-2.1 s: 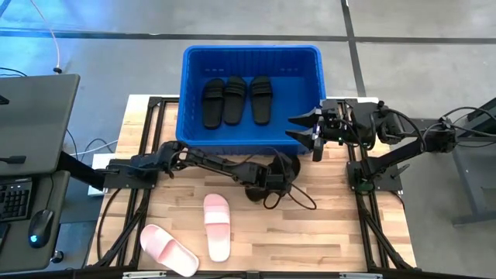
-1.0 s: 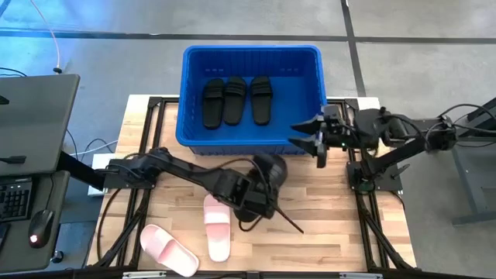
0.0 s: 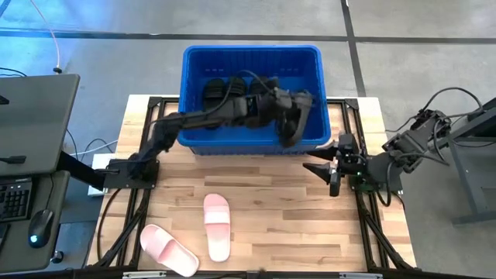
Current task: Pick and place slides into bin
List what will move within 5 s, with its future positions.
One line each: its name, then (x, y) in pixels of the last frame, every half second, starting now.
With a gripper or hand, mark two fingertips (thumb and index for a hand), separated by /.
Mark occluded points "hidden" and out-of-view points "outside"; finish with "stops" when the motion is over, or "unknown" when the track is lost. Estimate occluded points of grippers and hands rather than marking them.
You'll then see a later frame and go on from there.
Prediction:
black slide: (295, 118) (291, 94) (290, 101) stops
robot's left gripper: (292, 97)/(292, 97) (287, 76)/(287, 77) (288, 87)/(289, 89) (287, 83)/(291, 91) (297, 79)/(299, 90) (270, 94)/(271, 106) (238, 143)/(236, 153) (221, 183)/(220, 190) (202, 216)/(202, 223) (183, 264)/(183, 271) outside
robot's right gripper: (303, 165)/(306, 154) (302, 176)/(306, 164) (302, 176)/(306, 164) (302, 181)/(305, 169) (303, 181)/(306, 168) (303, 180)/(307, 168) (298, 176)/(303, 164) (285, 177)/(289, 164) (265, 188)/(267, 175) (254, 209)/(255, 196) (254, 226)/(253, 213)

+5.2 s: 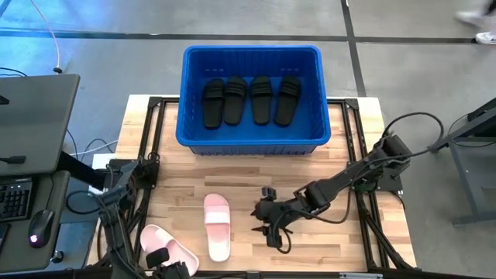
pink slide: (218, 227) (218, 227) (218, 227) (218, 226) (220, 221) (222, 219) (245, 203) (270, 142) (268, 115) (266, 123) (276, 133)
robot's right gripper: (253, 230)/(252, 217) (233, 237)/(231, 224) (225, 231)/(224, 219) (223, 225)/(221, 214) (223, 217)/(222, 205) (222, 208)/(222, 207) (233, 214)/(233, 214) (276, 127)/(276, 127) (267, 105)/(267, 105) (267, 113)/(267, 113) (277, 123)/(277, 123)

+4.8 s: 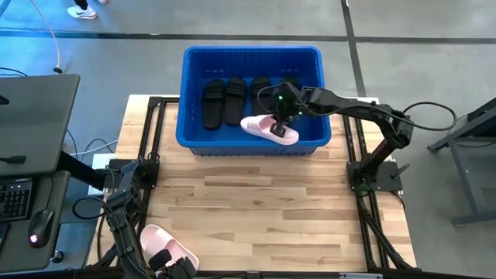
pink slide: (270, 129) (283, 137) (292, 143) stops
blue plastic bin: (253, 100) (257, 108) (260, 114) stops
black slide: (213, 104) (215, 114) (216, 120) stops
black slide: (234, 101) (236, 109) (238, 115) stops
black slide: (261, 101) (263, 107) (264, 112) stops
robot's left gripper: (182, 277)/outside (182, 277)/outside outside outside outside outside outside (188, 269)/(191, 274) (193, 272)/(196, 277) (195, 273)/(198, 277) (188, 269)/(191, 273)
robot's right gripper: (272, 120)/(272, 120) (292, 132)/(294, 128) (293, 136)/(297, 128) (277, 117)/(282, 108) (283, 133)/(285, 123) (278, 145)/(279, 136) (277, 149)/(278, 141) stops

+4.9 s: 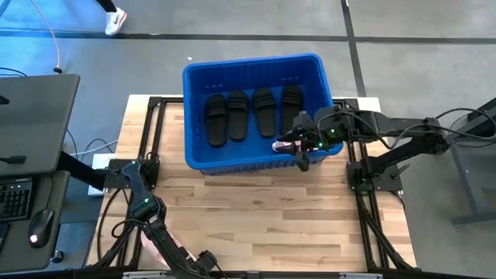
pink slide: (294, 144) (294, 144) (294, 144) (294, 144) (294, 144) (294, 144) (294, 144) (294, 143) (300, 142) (305, 140) (305, 140)
pink slide: (169, 250) (170, 250) (180, 246) (191, 242) (228, 210) (239, 141) (240, 129) (240, 133) stops
robot's left gripper: (188, 270)/(191, 275) (190, 268)/(193, 272) (194, 268)/(195, 268) (208, 269)/(208, 269) (231, 247)/(231, 247) (247, 163)/(247, 163) (254, 147)/(254, 147) (248, 146)/(248, 146) (261, 138)/(263, 143) (287, 126)/(288, 134) (281, 126)/(281, 135)
robot's right gripper: (276, 150)/(277, 142) (276, 150)/(277, 142) (276, 150)/(277, 142) (276, 150)/(277, 142) (280, 157)/(280, 149) (291, 158)/(293, 150) (312, 151)/(314, 146) (304, 152)/(305, 152) (308, 130)/(308, 130) (310, 138)/(310, 137) (314, 137)/(314, 137)

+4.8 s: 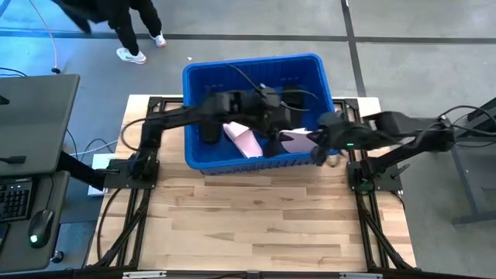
robot's left gripper: (293, 129)/(293, 138) (240, 124)/(238, 135) (199, 110)/(197, 121) (173, 121)/(171, 132) (184, 141)/(182, 151) (185, 147)/(183, 157) (186, 154)/(184, 164) (187, 158)/(185, 167) (194, 165)/(191, 174) (196, 168)/(194, 177) (196, 168)/(195, 176)
robot's right gripper: (306, 137)/(306, 137) (334, 141)/(334, 141) (368, 137)/(368, 137) (358, 154)/(358, 154) (346, 168)/(346, 168) (344, 168)/(344, 168) (337, 168)/(337, 168) (333, 165)/(333, 165) (325, 171)/(325, 171) (321, 174)/(321, 174) (320, 175)/(320, 175)

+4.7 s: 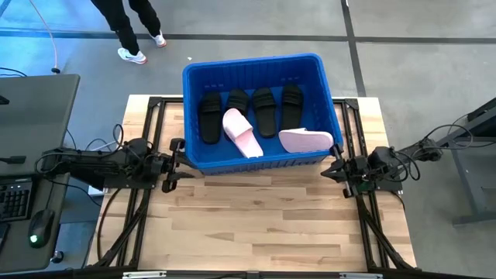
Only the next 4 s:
human hand: outside outside outside (15, 234)/(33, 230) (34, 215)/(53, 213) (37, 214)/(59, 214) stops

